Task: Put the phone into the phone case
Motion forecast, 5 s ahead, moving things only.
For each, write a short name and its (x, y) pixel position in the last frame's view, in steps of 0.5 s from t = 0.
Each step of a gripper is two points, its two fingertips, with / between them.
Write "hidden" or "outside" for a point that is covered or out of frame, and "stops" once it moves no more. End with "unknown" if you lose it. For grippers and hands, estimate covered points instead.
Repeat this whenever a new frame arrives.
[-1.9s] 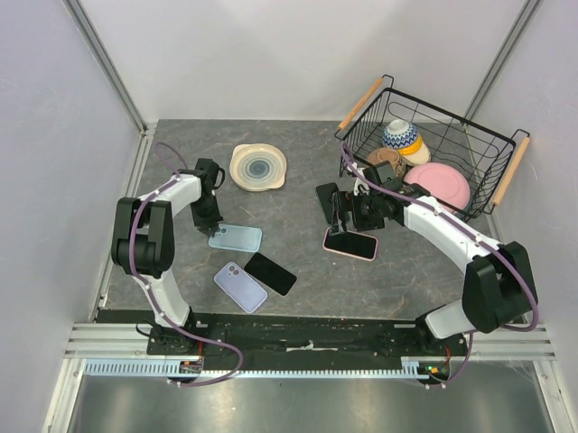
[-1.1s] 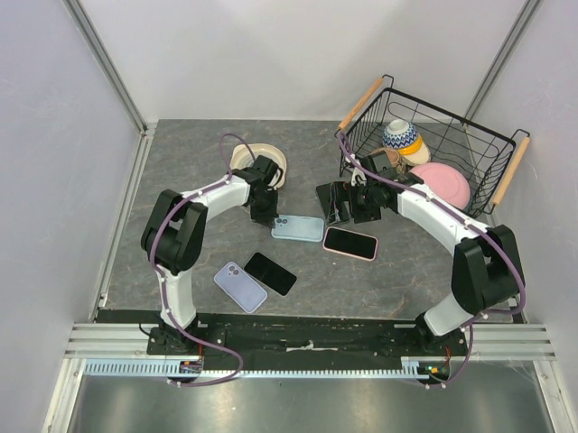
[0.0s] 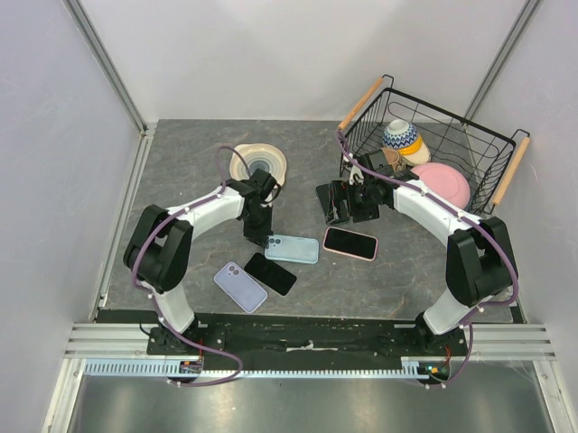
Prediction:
black phone: (331, 204) (331, 204) (331, 204) (331, 204) (331, 204) (331, 204) (331, 204) (331, 203) (331, 203) (325, 206) (320, 208)
robot's left gripper: (266, 246)/(267, 246) (265, 222)/(277, 223) (267, 228)/(278, 229) (267, 247)/(267, 247) (269, 243)/(269, 243) (271, 235)/(271, 235) (261, 242)/(273, 242) (282, 189)/(297, 190) (312, 178)/(325, 179) (320, 182)/(331, 182) (303, 198)/(312, 198)

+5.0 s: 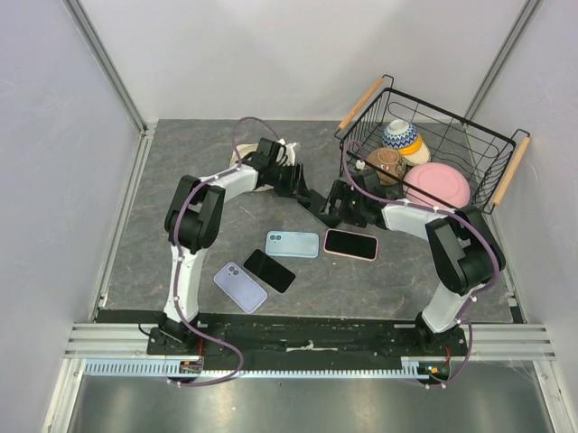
black phone: (320, 208) (318, 212) (316, 216) (313, 215) (313, 209) (293, 188) (289, 186) (293, 186) (294, 185) (294, 192) (303, 211)
robot's left gripper: (302, 199)/(311, 199) (291, 212)/(300, 211) (294, 211)/(301, 209) (303, 215)/(307, 214) (309, 209)/(309, 209) (285, 179)/(286, 179) (279, 193)/(280, 193) (284, 185)/(284, 185) (283, 186)/(283, 186) (269, 184)/(276, 184) (246, 213)/(259, 211)
robot's right gripper: (321, 212)/(343, 220) (318, 213)/(341, 219) (318, 215)/(340, 220) (316, 214)/(337, 220) (316, 217)/(337, 222) (316, 196)/(338, 198) (309, 188)/(324, 188) (308, 191)/(312, 191) (310, 192)/(310, 192) (310, 198)/(310, 198) (317, 215)/(317, 215)

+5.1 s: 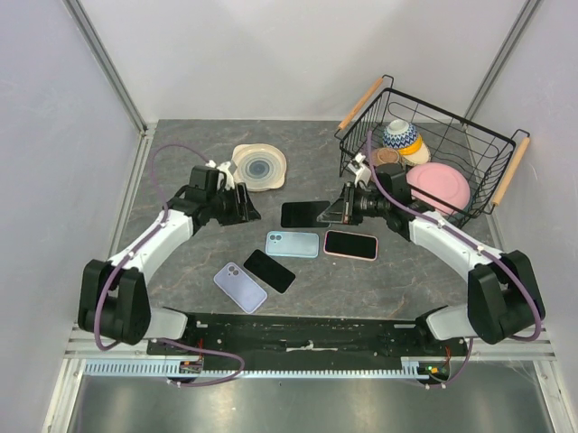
black phone: (305, 215) (327, 216) (323, 216) (304, 225) (295, 233) (294, 237) (293, 239) stops
robot's left gripper: (246, 219)/(260, 217) (263, 236)/(276, 233) (252, 236)/(266, 234) (246, 235)/(260, 232) (256, 232)/(269, 230) (262, 238)/(273, 234) (267, 242)/(278, 238) (267, 243)/(279, 240) (266, 243)/(278, 239) (258, 215)/(272, 213) (281, 230)/(289, 229)
robot's right gripper: (320, 219)/(320, 219) (340, 220)/(340, 220) (337, 221)/(337, 221) (311, 233)/(311, 233) (308, 236)/(309, 236) (307, 241)/(308, 241) (307, 243)/(308, 243) stops

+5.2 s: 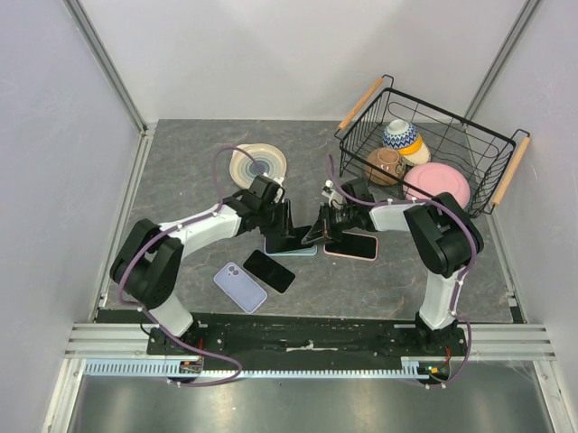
robot's left gripper: (287, 235)/(295, 235) (292, 239)/(299, 239) (294, 238)/(299, 238) (299, 242)/(299, 242) (299, 246)/(299, 246) (299, 247)/(299, 247) (299, 248)/(299, 248) (301, 251)/(301, 251) (301, 250)/(301, 250) (296, 238)/(296, 238) (299, 245)/(299, 245)
robot's right gripper: (305, 245)/(306, 245) (303, 248)/(307, 249) (298, 248)/(310, 249) (301, 250)/(315, 248) (308, 244)/(322, 243) (314, 244)/(324, 246) (315, 250)/(319, 251) (315, 251)/(318, 252) (315, 250)/(319, 250) (322, 218)/(328, 218) (317, 218)/(324, 219)

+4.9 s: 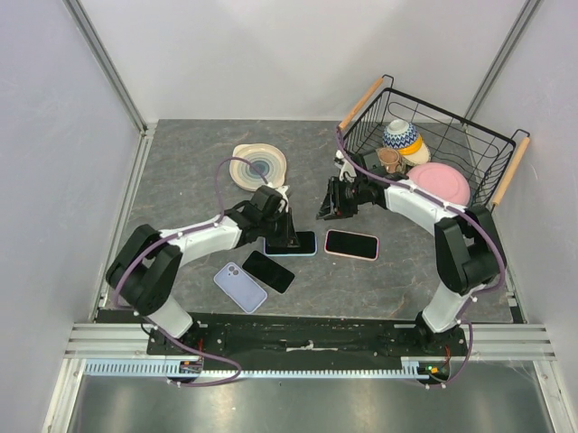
light blue phone case: (291, 244) (291, 244) (291, 244) (291, 244) (291, 244) (291, 244) (291, 244) (291, 244) (291, 242) (294, 228) (297, 213)
black phone: (291, 243) (291, 243) (291, 243) (291, 243) (291, 243) (291, 243) (291, 243) (291, 243) (291, 241) (294, 227) (297, 212)
robot's left gripper: (299, 244)/(299, 244) (304, 244)/(304, 244) (306, 242)/(306, 242) (308, 242)/(308, 242) (309, 242)/(309, 242) (296, 241)/(298, 241) (268, 228)/(277, 225) (260, 239)/(267, 235) (267, 242)/(271, 240) (273, 232)/(275, 231) (275, 208)/(278, 207)
robot's right gripper: (318, 216)/(324, 217) (313, 235)/(319, 236) (314, 234)/(319, 234) (313, 235)/(319, 235) (313, 234)/(317, 234) (314, 233)/(315, 233) (307, 224)/(321, 223) (310, 235)/(323, 235) (310, 242)/(318, 242) (314, 231)/(321, 231) (313, 212)/(322, 213)

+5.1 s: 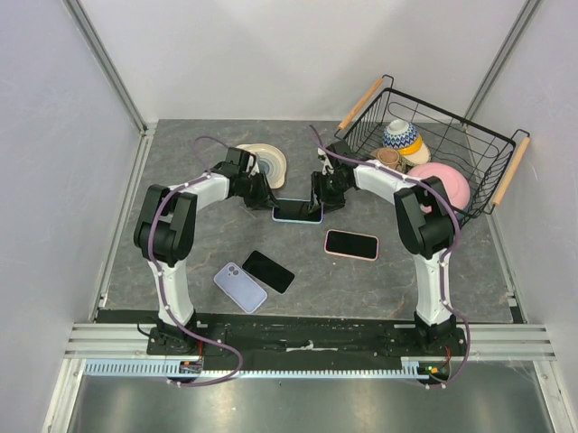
black phone: (268, 272) (268, 272) (268, 272) (268, 272) (268, 272) (275, 257) (278, 251) (278, 251) (277, 252) (272, 261) (268, 268)
lavender phone case: (240, 288) (240, 288) (240, 288) (240, 288) (241, 287) (249, 277) (261, 239) (256, 217) (232, 201) stops
robot's left gripper: (274, 208)/(279, 205) (257, 203)/(266, 201) (218, 239)/(231, 237) (215, 266)/(229, 266) (220, 270)/(230, 270) (225, 269)/(225, 269) (236, 233)/(236, 233) (227, 217)/(227, 217) (207, 211)/(207, 211) (203, 215)/(203, 215) (203, 213)/(203, 213)
robot's right gripper: (309, 211)/(322, 212) (304, 200)/(325, 200) (314, 223)/(336, 221) (316, 231)/(339, 230) (316, 231)/(339, 229) (316, 231)/(339, 230) (315, 230)/(337, 228) (297, 241)/(317, 237) (279, 240)/(290, 237) (274, 252)/(278, 251) (276, 260)/(282, 258)

